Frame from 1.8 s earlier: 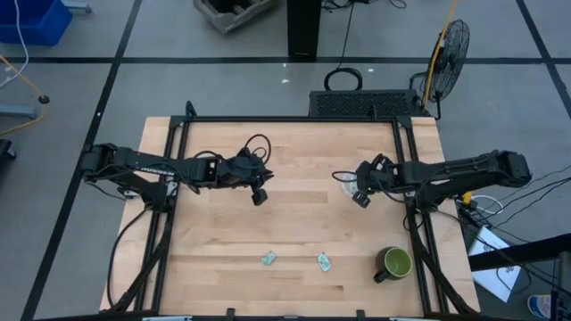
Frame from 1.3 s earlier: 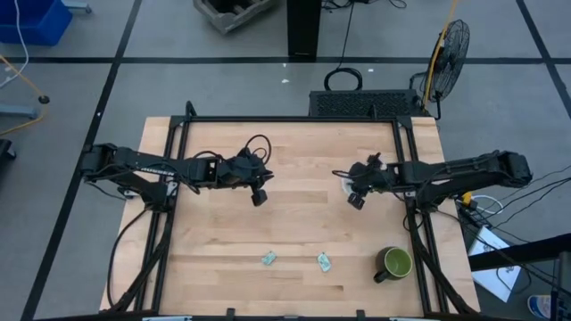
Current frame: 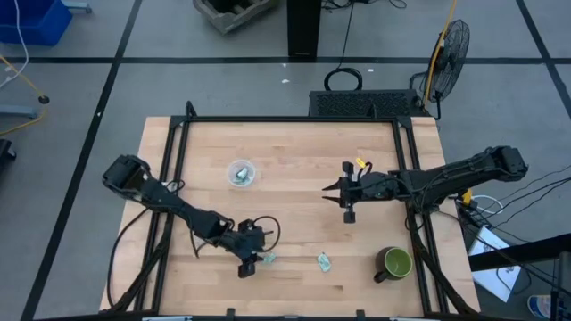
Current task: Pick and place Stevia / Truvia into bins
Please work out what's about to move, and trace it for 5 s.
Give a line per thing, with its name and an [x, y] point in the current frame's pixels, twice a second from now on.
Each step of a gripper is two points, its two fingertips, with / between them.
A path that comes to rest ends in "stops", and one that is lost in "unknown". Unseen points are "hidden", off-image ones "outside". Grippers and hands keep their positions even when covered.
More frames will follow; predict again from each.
light green sweetener packet: [269, 258] [263, 238] [258, 219] [253, 203] hidden hidden [244, 176] hidden hidden hidden hidden
light green sweetener packet: [324, 261] [324, 261] [324, 261] [324, 261] [324, 261] [324, 261] [324, 261] [324, 261] [324, 261] [328, 243] [333, 220]
robot's left gripper: [263, 251]/[264, 259] [264, 254]/[264, 263] [266, 253]/[266, 254] [246, 192]/[246, 192] [238, 172]/[238, 173] [244, 176]/[245, 177] [242, 173]/[246, 178] [244, 170]/[248, 175] [254, 158]/[258, 164] stops
robot's right gripper: [323, 196]/[323, 190] [322, 195]/[322, 189] [322, 195]/[321, 189] [320, 194]/[320, 188] [319, 193]/[319, 187] [319, 193]/[319, 187] [319, 193]/[319, 187] [320, 216]/[318, 207] [323, 257]/[319, 246] [322, 264]/[319, 255] [319, 250]/[318, 248]

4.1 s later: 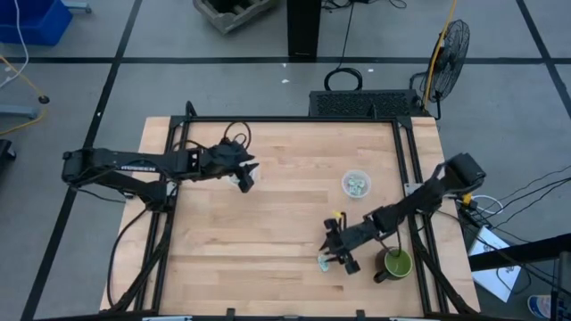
light green sweetener packet: [324, 261] [329, 238] [334, 215] [340, 195] [351, 187] [355, 184] stops
robot's left gripper: [255, 157]/[258, 163] [255, 157]/[258, 163] [255, 157]/[258, 163] [255, 157]/[258, 163] [255, 157]/[258, 163] [255, 157]/[259, 163] [224, 159]/[227, 164] [199, 155]/[202, 160] [221, 173]/[221, 180] [224, 177]/[223, 184] [225, 179]/[224, 186]
robot's right gripper: [324, 261]/[319, 251] [322, 261]/[318, 253] [320, 247]/[319, 245] [345, 187]/[346, 184] [356, 182]/[359, 176] [349, 188]/[354, 179] [364, 184]/[368, 175] [355, 191]/[356, 182] [356, 200]/[355, 190] [357, 204]/[355, 194] [357, 204]/[356, 194]

